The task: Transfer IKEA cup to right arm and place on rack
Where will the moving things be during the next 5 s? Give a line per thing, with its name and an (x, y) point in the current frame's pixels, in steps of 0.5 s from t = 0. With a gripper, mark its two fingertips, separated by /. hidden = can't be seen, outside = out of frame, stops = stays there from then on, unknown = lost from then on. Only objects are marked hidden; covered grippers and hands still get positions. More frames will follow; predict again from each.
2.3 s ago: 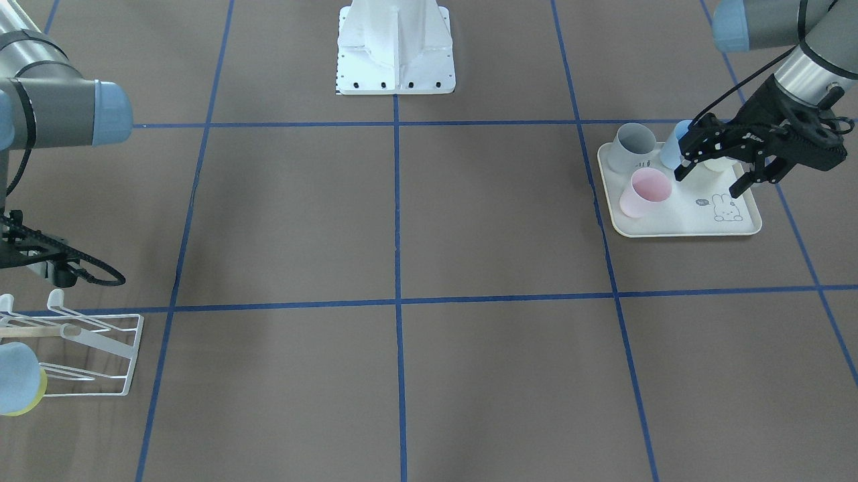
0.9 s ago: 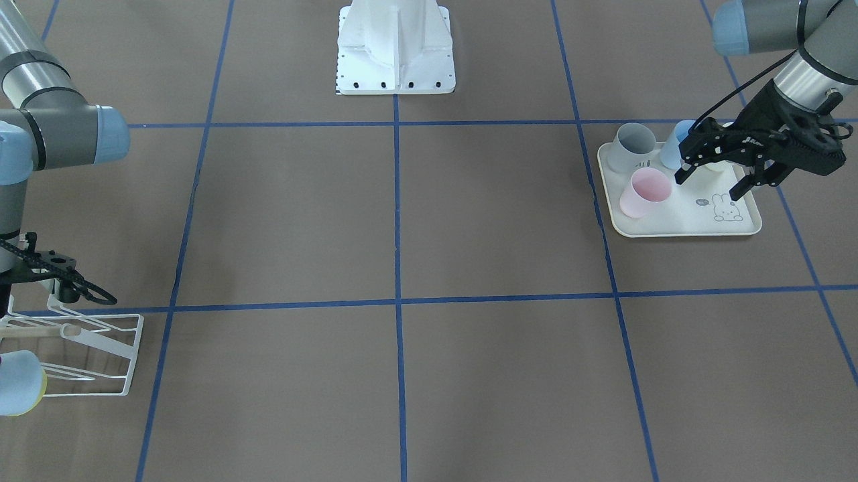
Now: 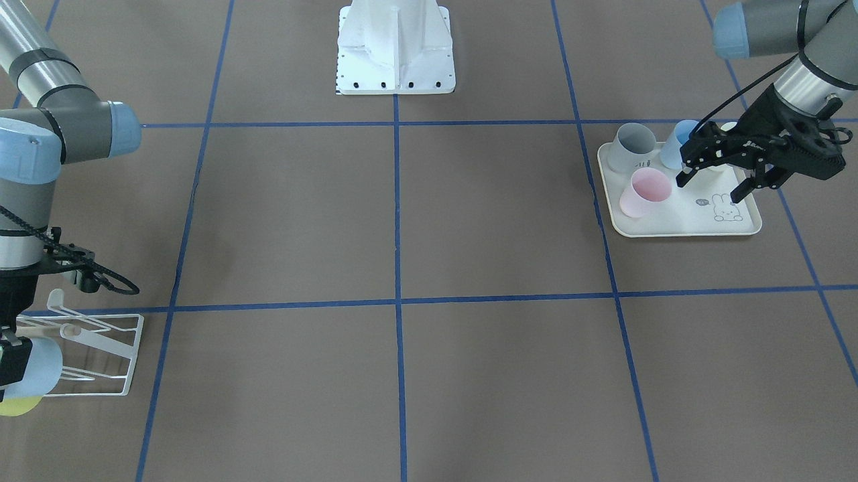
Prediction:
light blue cup: (21, 367) (26, 366) (37, 370) (50, 378) stops
robot's left gripper: (731, 199)/(680, 184) (731, 200)/(680, 185) (731, 200)/(681, 185) (731, 200)/(681, 185) (735, 201)/(684, 186) (757, 206)/(706, 195) (732, 201)/(685, 193) (698, 193)/(655, 187) (680, 191)/(661, 189) (673, 189)/(662, 188) (669, 188)/(668, 188)
robot's right gripper: outside outside/(6, 396) outside/(12, 396) outside/(25, 395) (63, 335)/(66, 366) (169, 280)/(135, 317) (257, 231)/(215, 266) (282, 214)/(241, 248) stops

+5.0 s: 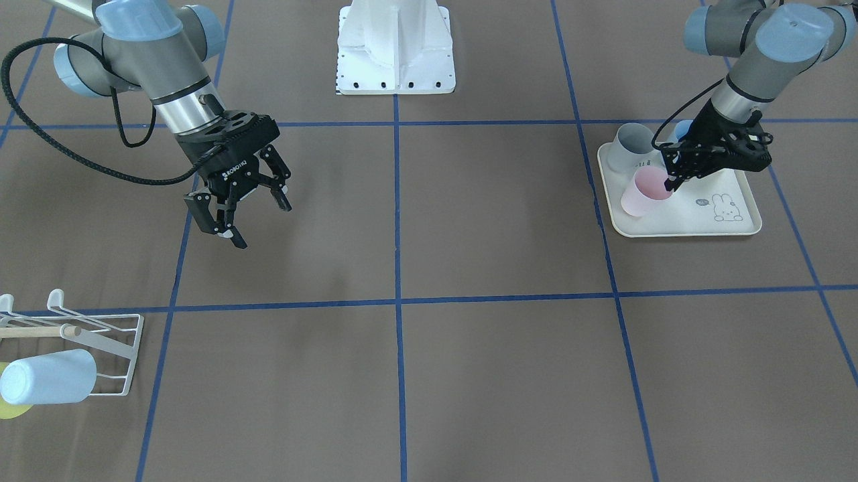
pink cup: (648, 191) (626, 175) (604, 159) (576, 144) (507, 136) (439, 128) (388, 124) (384, 134) stops
robot's left gripper: (669, 188)/(668, 188) (686, 182)/(686, 182) (661, 159)/(661, 158) (572, 138)/(571, 138) (467, 124)/(466, 123) (426, 125)/(425, 125) (412, 127)/(412, 127) (407, 139)/(407, 138) stops
robot's right gripper: (285, 211)/(245, 244) (309, 198)/(275, 232) (347, 178)/(321, 215) (371, 152)/(351, 189) (379, 140)/(360, 177) (379, 135)/(361, 172) (380, 133)/(362, 171) (382, 130)/(364, 168) (384, 131)/(368, 166) (387, 134)/(374, 161) (387, 133)/(374, 161)

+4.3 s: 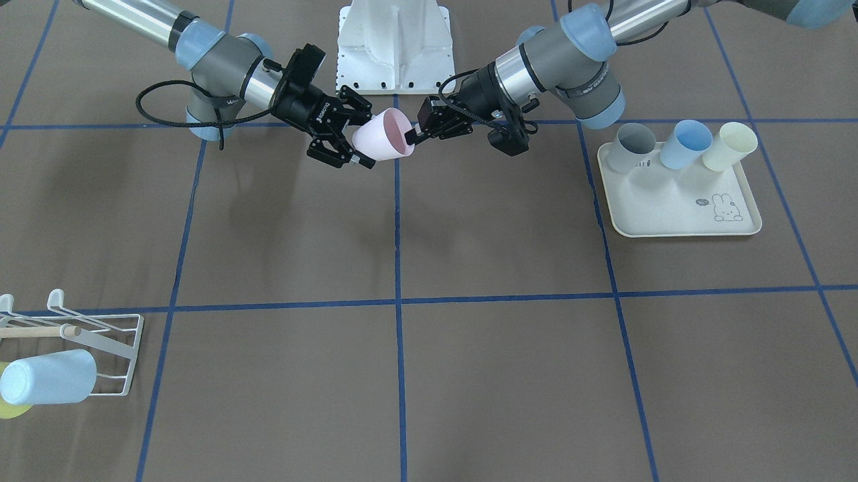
pink cup: (383, 135) (383, 135) (382, 135) (362, 172) (341, 209) (274, 226) (152, 247) (75, 261) hidden hidden hidden
robot's left gripper: (408, 141)/(407, 141) (408, 139)/(407, 139) (431, 148)/(407, 136) (480, 180)/(446, 168) (540, 176)/(498, 164) (631, 176)/(586, 162) (691, 178)/(644, 162) stops
robot's right gripper: (386, 135)/(374, 162) (387, 133)/(375, 160) (385, 135)/(373, 163) (368, 170)/(354, 195) (337, 213)/(321, 236) (268, 225)/(256, 247) (135, 247)/(128, 268) outside outside outside outside

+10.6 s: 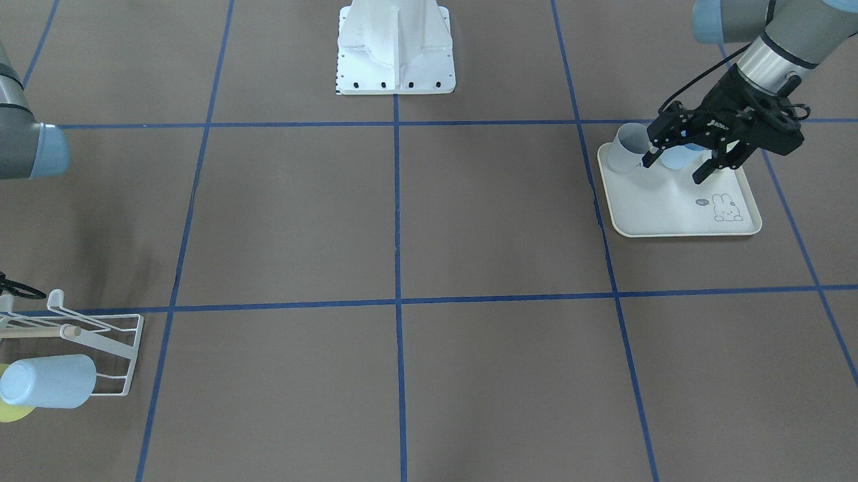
robot's left gripper: (693, 180)/(646, 165) (693, 180)/(646, 164) (696, 181)/(649, 165) (733, 180)/(684, 164) (761, 167)/(712, 154) (792, 148)/(743, 140) (809, 155)/(762, 147) (797, 156)/(752, 148) (783, 155)/(741, 146) (764, 153)/(742, 148) (753, 149)/(751, 149)
robot's right gripper: outside outside outside outside (57, 270)/outside (132, 228)/(77, 267) (178, 208)/(132, 246) (183, 207)/(138, 245) stops

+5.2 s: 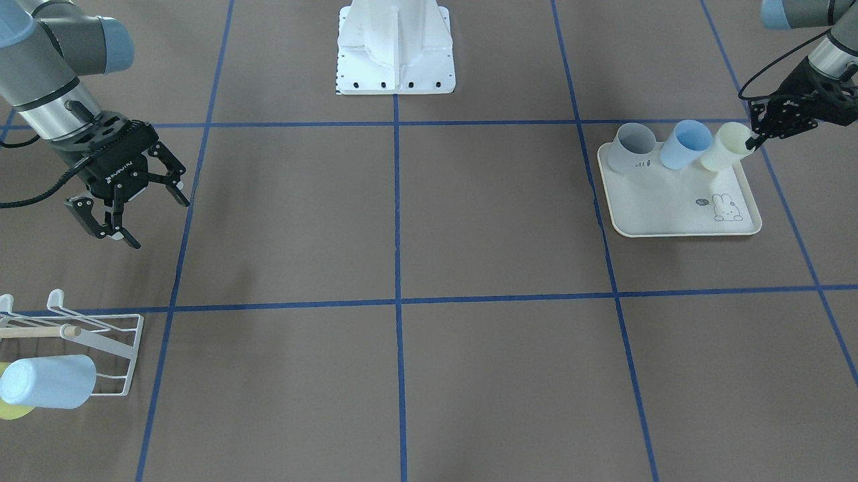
cream cup: (728, 146) (749, 146) (725, 146) (701, 146) (582, 144) (459, 142) (428, 145) (397, 147) (386, 150) stops
robot's left gripper: (751, 148)/(750, 148) (784, 148)/(783, 148) (797, 161)/(796, 160) (738, 150)/(737, 149) (606, 147)/(605, 146) (482, 146)/(481, 146) (429, 154)/(428, 154) (418, 150)/(418, 150) (410, 153)/(409, 153) stops
robot's right gripper: (185, 206)/(141, 244) (201, 202)/(161, 241) (247, 192)/(212, 232) (307, 181)/(278, 219) (349, 167)/(325, 206) (365, 163)/(345, 204) (376, 152)/(358, 193) (379, 148)/(361, 189) (381, 146)/(364, 187) stops

